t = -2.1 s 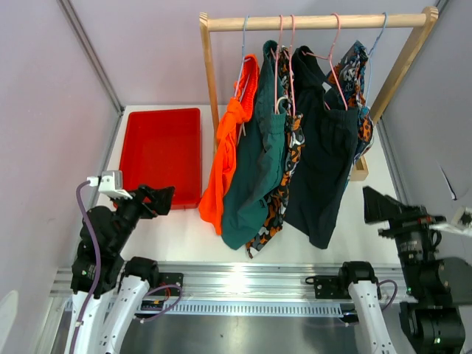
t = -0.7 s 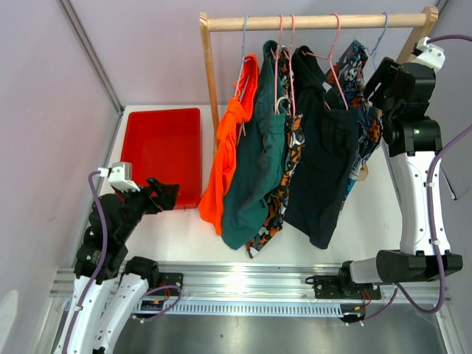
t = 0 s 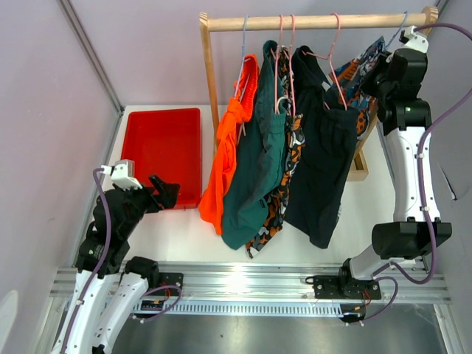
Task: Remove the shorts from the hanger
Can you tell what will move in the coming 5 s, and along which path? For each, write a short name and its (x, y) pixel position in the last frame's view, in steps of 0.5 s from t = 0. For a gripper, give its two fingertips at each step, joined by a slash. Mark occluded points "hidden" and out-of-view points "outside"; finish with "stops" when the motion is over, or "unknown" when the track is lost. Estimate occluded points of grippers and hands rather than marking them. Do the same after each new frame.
blue and orange patterned shorts: (355, 114) (363, 117) (373, 140) (372, 156) (370, 159) (369, 161) (366, 164) (354, 182) (347, 198) (336, 211) (327, 218)
blue wire hanger: (389, 63) (416, 59) (436, 89) (424, 106) (420, 111) (414, 114) (410, 118) (396, 141) (395, 158) (393, 138) (384, 89)
black shorts: (320, 151) (319, 151) (317, 150) (317, 150) (318, 150) (318, 149) (318, 148) (317, 147) (318, 148) (316, 145) (312, 141)
robot's left gripper: (155, 188)/(178, 184) (162, 185)/(186, 184) (230, 152)/(253, 172) (317, 197)/(338, 226) (349, 196)/(370, 226) (365, 201)/(380, 224) (357, 225)/(357, 225) (334, 270)/(334, 270) (357, 204)/(357, 204) (333, 213)/(333, 213) (297, 251)/(297, 251)
robot's right gripper: (367, 77)/(367, 77) (391, 80)/(391, 80) (411, 109)/(411, 109) (399, 120)/(399, 120) (396, 127)/(396, 127) (392, 127)/(392, 127) (388, 131)/(388, 131) (384, 137)/(384, 137) (376, 166)/(376, 166) (378, 158)/(378, 158) (373, 97)/(373, 97)

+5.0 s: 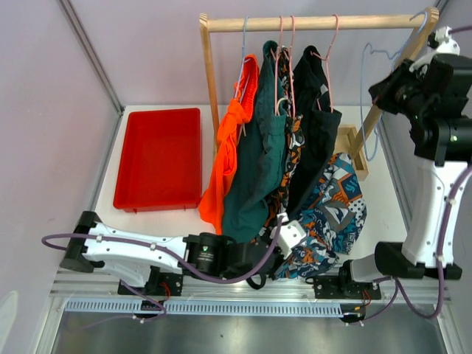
blue and orange patterned shorts: (326, 219) (291, 230) (253, 231) (210, 209) (164, 165) (154, 149) (187, 142) (188, 146) stops
blue wire hanger: (383, 85) (373, 76) (373, 70) (378, 68) (378, 70) (373, 72) stops
black shorts: (312, 140) (304, 134) (301, 131) (298, 136) (293, 148) (300, 147) (311, 144) (312, 144) (311, 144) (306, 146) (313, 143)
orange camouflage shorts: (282, 162) (282, 152) (281, 146) (279, 144) (275, 146) (273, 155) stops
dark green shorts: (257, 159) (257, 152) (257, 145) (257, 140) (254, 143) (252, 153) stops
bright orange shorts: (227, 146) (227, 144) (229, 136) (231, 127) (228, 127) (226, 139) stops
robot's left gripper: (293, 253)/(293, 253) (243, 256)/(243, 256) (206, 202)/(206, 202) (183, 134)/(183, 134) (91, 57)/(91, 57) (121, 26)/(121, 26) (138, 92)/(166, 87) (123, 138)/(152, 128) (133, 169)/(161, 162) (136, 171)/(163, 164) (186, 140)/(216, 151)
robot's right gripper: (373, 88)/(373, 88) (354, 68)/(354, 68) (348, 93)/(374, 105) (363, 119)/(391, 132) (355, 139)/(382, 151) (349, 146)/(374, 158) (371, 120)/(401, 132) (354, 76)/(378, 85) (312, 70)/(332, 77) (320, 77)/(320, 77) (325, 74)/(325, 74)

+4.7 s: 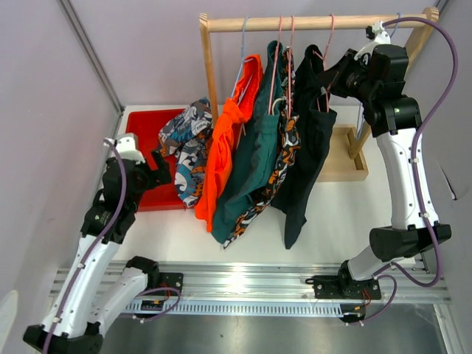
black shorts: (306, 146) (317, 140) (328, 138) (329, 146) (322, 161) (316, 169) (306, 201) (296, 201) (275, 204) (239, 212) (201, 209)
pink wire hanger: (324, 74) (340, 71) (356, 74) (357, 82) (354, 95) (356, 113) (373, 141) (365, 111) (360, 90) (358, 80) (352, 73)
dark green shorts: (252, 153) (252, 153) (252, 153) (252, 153) (252, 153) (252, 153) (252, 153) (252, 152) (252, 150) (253, 146) (252, 143)
bright orange shorts: (226, 142) (227, 142) (227, 142) (227, 142) (226, 142) (226, 142) (227, 142) (226, 141) (226, 138) (228, 134) (227, 130)
robot's left gripper: (140, 168)/(168, 164) (230, 142)/(259, 163) (315, 174)/(336, 202) (339, 183)/(352, 199) (331, 210)/(331, 210) (314, 254)/(314, 254) (328, 163)/(328, 163) (298, 194)/(298, 194) (293, 256)/(293, 256) (239, 228)/(239, 228) (166, 147)/(166, 147)
robot's right gripper: (321, 77)/(321, 77) (330, 71)/(330, 71) (354, 81)/(354, 81) (351, 88)/(351, 88) (350, 89)/(350, 89) (352, 98)/(352, 98) (377, 131)/(377, 131) (376, 114)/(376, 114) (359, 64)/(359, 64) (350, 73)/(350, 73) (345, 101)/(372, 113)

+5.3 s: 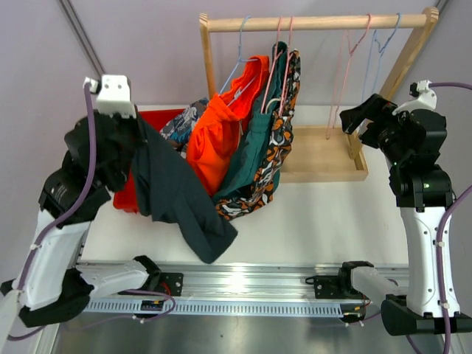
black shorts: (176, 190) (140, 133) (160, 156) stops
pink wire hanger: (344, 74) (355, 72) stops
orange camouflage shorts: (270, 149) (271, 155) (271, 156) (271, 156) (272, 156) (274, 155) (289, 151) (313, 149) (318, 160) (313, 168) (301, 184)
pink wire hanger: (285, 74) (287, 74) (288, 74) (288, 74) (287, 74) (286, 74) (312, 71) (351, 70) (347, 79) (347, 90) (346, 109)
dark green shorts: (249, 142) (247, 149) (248, 150) (248, 150) (248, 150) (250, 149) (254, 149) stops
bright orange shorts: (223, 127) (224, 139) stops
robot's left gripper: (134, 113)/(134, 113) (123, 41)/(123, 41) (140, 132)/(167, 127) (133, 160)/(162, 154) (138, 163)/(166, 157) (138, 163)/(166, 158) (175, 139)/(205, 146) (282, 163)/(299, 192) (328, 185)/(342, 213) (328, 219)/(328, 219) (312, 254)/(312, 254)
robot's right gripper: (344, 113)/(370, 124) (343, 123)/(369, 134) (332, 102)/(355, 103) (285, 77)/(307, 79) (275, 81)/(288, 82) (282, 82)/(282, 82) (307, 74)/(307, 74) (347, 80)/(347, 80) (343, 89)/(343, 89) (343, 92)/(343, 92) (343, 98)/(343, 98)

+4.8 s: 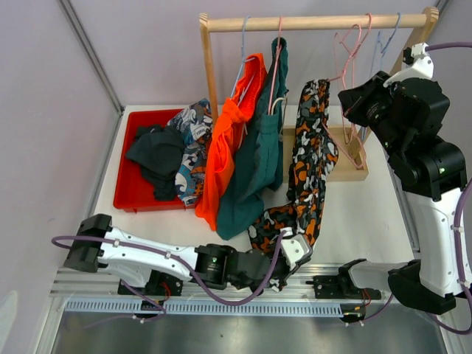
orange camouflage shorts: (304, 181) (294, 192) (299, 193) (261, 200) (205, 180) (136, 160) (147, 141) (161, 154) (161, 149) stops
pink wire hanger: (345, 105) (347, 118) (347, 88) (334, 76) (339, 78) (337, 74) (338, 74) (334, 74) (334, 74) (335, 74) (339, 75)
dark green shorts: (256, 150) (256, 150) (256, 149) (260, 130) (256, 133) (255, 143) (254, 144) (254, 144) (254, 144) (255, 144) (264, 141)
bright orange shorts: (227, 140) (227, 140) (227, 140) (233, 122) (230, 120) (229, 135) stops
robot's left gripper: (310, 259)/(310, 259) (315, 184)/(315, 184) (293, 183)/(293, 183) (240, 193)/(240, 193) (169, 127)/(169, 127) (98, 62)/(98, 62) (100, 23)/(100, 23) (130, 90)/(155, 86) (161, 139)/(189, 139) (158, 164)/(185, 164) (157, 163)/(184, 163)
robot's right gripper: (345, 92)/(345, 92) (349, 116)/(349, 116) (351, 82)/(351, 82) (336, 74)/(336, 74) (331, 99)/(356, 112) (325, 120)/(349, 132) (323, 127)/(347, 138) (325, 123)/(348, 123) (270, 80)/(293, 80) (251, 84)/(273, 86) (257, 83)/(257, 83)

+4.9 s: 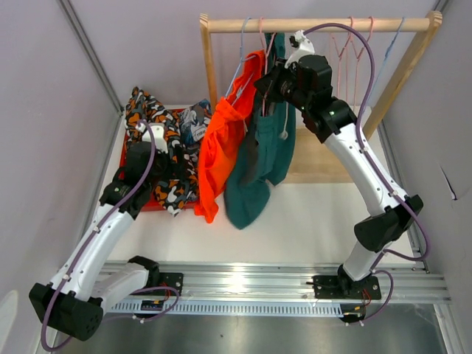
blue wire hanger: (376, 75) (375, 74) (375, 74) (375, 74) (375, 74) (375, 74) (375, 74) (377, 76) (384, 83) (387, 76) (374, 69)
pink wire hanger: (340, 75) (335, 74) (333, 74) (333, 74) (333, 74) (336, 74) (336, 74) (338, 76) (342, 83) (345, 76) (330, 71)
dark green shorts: (263, 142) (278, 138) (287, 142) (290, 147) (292, 162) (283, 162) (280, 169) (267, 182) (238, 202) (177, 186) (182, 194)
pink wire hanger: (266, 70) (293, 67) (306, 74) (312, 81) (304, 104) (310, 111) (321, 95) (327, 86) (326, 94) (310, 77) (306, 72)
bright orange shorts: (227, 136) (234, 138) (238, 137) (238, 137) (238, 136) (237, 136) (236, 134) (238, 131) (242, 125) (235, 125) (236, 123)
robot's left gripper: (157, 163)/(185, 163) (180, 150)/(209, 161) (271, 169)/(290, 194) (302, 187)/(302, 187) (289, 225)/(289, 225) (292, 224)/(292, 224) (281, 134)/(281, 134) (263, 218)/(263, 218) (214, 180)/(214, 180) (117, 131)/(117, 131) (139, 143)/(139, 143)
robot's right gripper: (256, 83)/(256, 83) (283, 79)/(284, 79) (290, 89)/(291, 89) (297, 94)/(297, 94) (295, 101)/(295, 101) (298, 106)/(299, 106) (317, 121)/(318, 121) (315, 67)/(315, 67) (310, 90)/(310, 90) (301, 117)/(321, 127) (297, 124)/(317, 135)

